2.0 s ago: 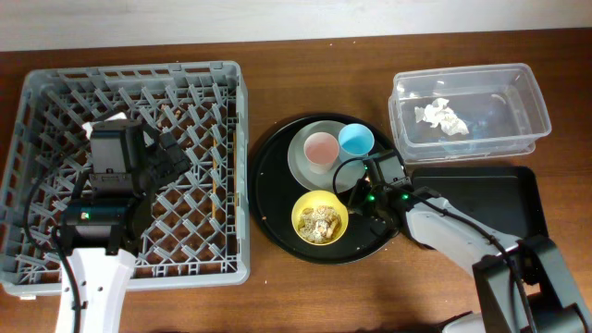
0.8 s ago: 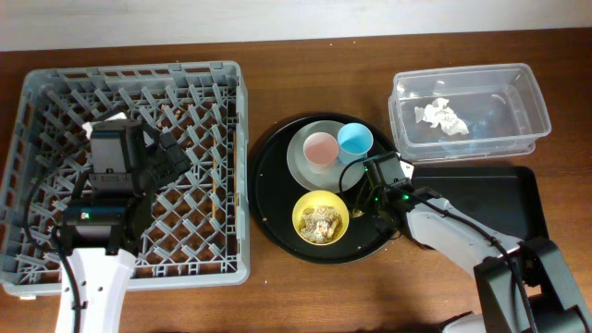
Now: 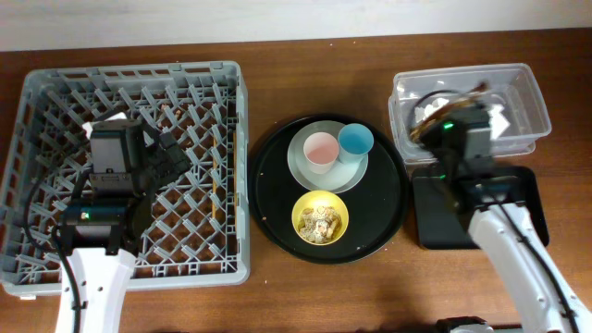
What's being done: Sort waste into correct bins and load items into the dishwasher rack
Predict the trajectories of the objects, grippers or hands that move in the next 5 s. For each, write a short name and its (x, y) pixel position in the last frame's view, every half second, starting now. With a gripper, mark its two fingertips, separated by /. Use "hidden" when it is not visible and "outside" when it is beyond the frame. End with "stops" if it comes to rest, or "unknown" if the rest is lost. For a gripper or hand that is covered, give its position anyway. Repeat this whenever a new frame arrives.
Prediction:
gold wrapper: (449, 111) (452, 136) stops
yellow bowl: (320, 217) (320, 217) hidden (320, 217) (323, 218) (348, 216) (444, 192) (477, 183) (468, 184) (468, 184) (473, 163)
food scraps: (319, 224) (319, 224) hidden hidden hidden hidden (491, 193) (486, 203) (478, 219) (479, 218) (484, 214)
robot's right gripper: (438, 126)/(438, 126) (431, 116)/(469, 137) (276, 239)/(314, 218) (289, 224)/(299, 219) (295, 230)/(297, 229) (303, 224)/(303, 224) (437, 172)/(437, 172) (483, 178)/(483, 178) (478, 178)/(478, 178) (483, 174)/(483, 174) (484, 152)/(484, 152)

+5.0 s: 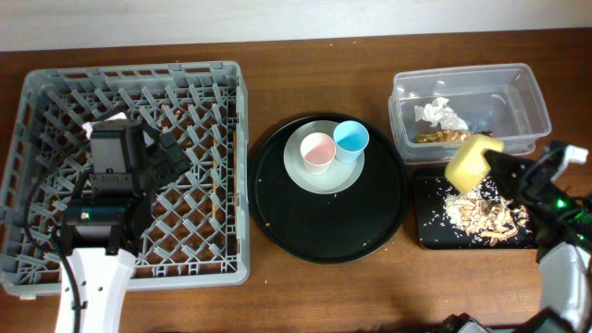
yellow bowl: (473, 163) (327, 205) (322, 223) stops
pink cup: (317, 153) (317, 153) (317, 153) (317, 153) hidden hidden hidden hidden hidden (316, 154) (299, 154)
robot's left gripper: (122, 169)/(170, 145) (122, 169)/(171, 145) (122, 169)/(171, 145) (122, 169)/(171, 145) (122, 169)/(171, 145) (122, 169)/(171, 145) (122, 169)/(171, 145) (122, 169)/(171, 145) (245, 124)/(266, 152) (268, 142)/(273, 183) (298, 161)/(304, 193)
robot's right gripper: (484, 152)/(484, 152) (316, 207)/(317, 207) (301, 230)/(320, 222) (316, 164)/(338, 156) (297, 163)/(315, 152) (297, 165)/(308, 159) (301, 162)/(303, 161) (307, 143)/(307, 143) (374, 139)/(374, 139) (335, 166)/(335, 166) (329, 153)/(328, 153)

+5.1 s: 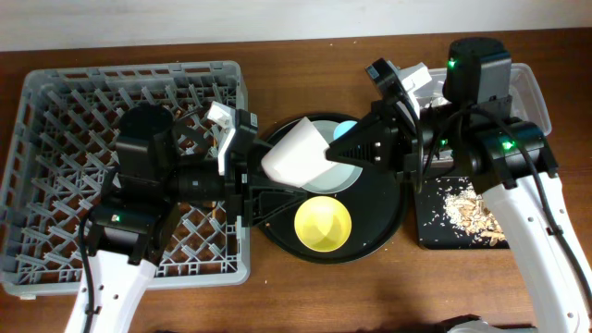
pink cup: (296, 154) (296, 153) (300, 153) (304, 156) (265, 148) (199, 130) (185, 128) (192, 135) stops
robot's left gripper: (298, 161)/(304, 193) (288, 157)/(294, 186) (288, 160)/(292, 181) (288, 161)/(292, 182) (280, 147)/(287, 166) (160, 156)/(185, 149) (165, 136)/(187, 129) (159, 131)/(192, 120) (174, 147)/(174, 147) (176, 131)/(176, 131) (182, 116)/(182, 116)
robot's right gripper: (329, 154)/(329, 154) (328, 154)/(328, 154) (334, 157)/(329, 142) (327, 147)/(327, 147) (347, 146)/(347, 145) (399, 159)/(437, 160) stops

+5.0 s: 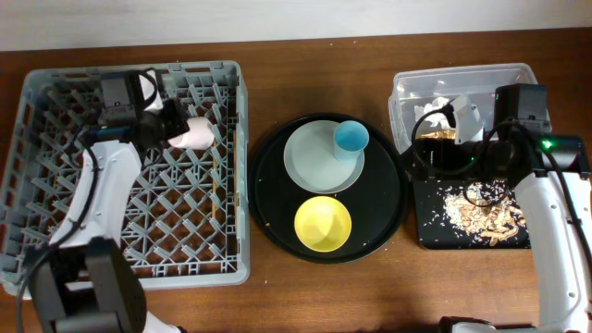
blue cup: (351, 140) (351, 140) (351, 140) (351, 140) (351, 140) hidden hidden hidden hidden (366, 128) (334, 147)
robot's left gripper: (182, 116)/(182, 116) (170, 136)/(170, 136) (197, 115)/(197, 115) (171, 101)/(207, 87) (172, 104)/(207, 90) (172, 104)/(207, 90) (172, 104)/(207, 90) (172, 104)/(207, 90) (172, 104)/(207, 90) (216, 109)/(236, 103) (296, 129)/(298, 152)
robot's right gripper: (400, 160)/(439, 161) (400, 160)/(439, 161) (400, 160)/(439, 161) (401, 154)/(439, 154) (333, 154)/(354, 142) (332, 144)/(345, 136) (335, 146)/(342, 142) (338, 149)/(345, 146) (346, 112)/(346, 111) (384, 152)/(385, 152) (328, 164)/(328, 164)

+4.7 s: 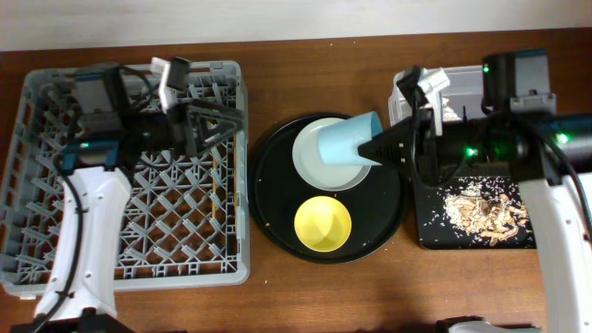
blue cup: (351, 141) (323, 151) (313, 143) (309, 134) (307, 131) (309, 141) (258, 160) (180, 177) (186, 185) (193, 189) (193, 188)
robot's left gripper: (243, 114)/(243, 123) (305, 132)/(305, 157) (302, 132)/(300, 164) (309, 141)/(307, 164) (299, 138)/(297, 160) (299, 138)/(297, 160) (247, 117)/(253, 131) (155, 179)/(180, 173) (164, 188)/(187, 182) (170, 180)/(185, 176) (185, 177)/(185, 177)
robot's right gripper: (361, 149)/(361, 149) (327, 155)/(327, 155) (328, 131)/(328, 131) (328, 134)/(328, 134) (368, 106)/(368, 105) (325, 153)/(325, 152) (372, 145)/(372, 145) (396, 147)/(398, 146) (396, 147)/(398, 147) (394, 149)/(401, 147) (396, 149)/(403, 147)

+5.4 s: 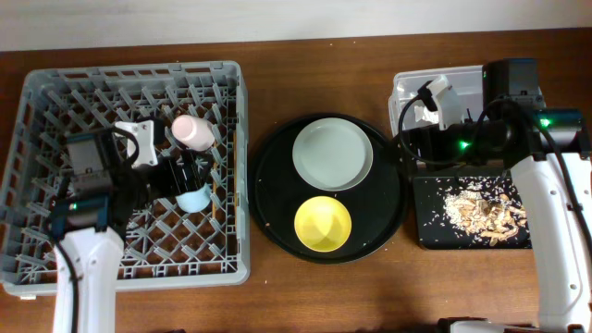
yellow bowl: (323, 224) (323, 224) (323, 224) (323, 224) (323, 224) (311, 204) (266, 118) (220, 50) (211, 79) (204, 98) (203, 99)
robot's left gripper: (174, 166)/(211, 159) (256, 201)/(275, 204) (347, 239)/(367, 255) (344, 237)/(353, 243) (341, 245)/(347, 248) (342, 244)/(342, 244) (276, 130)/(276, 130) (225, 65)/(225, 65) (209, 75)/(209, 75) (173, 66)/(168, 54) (253, 48)/(251, 29)

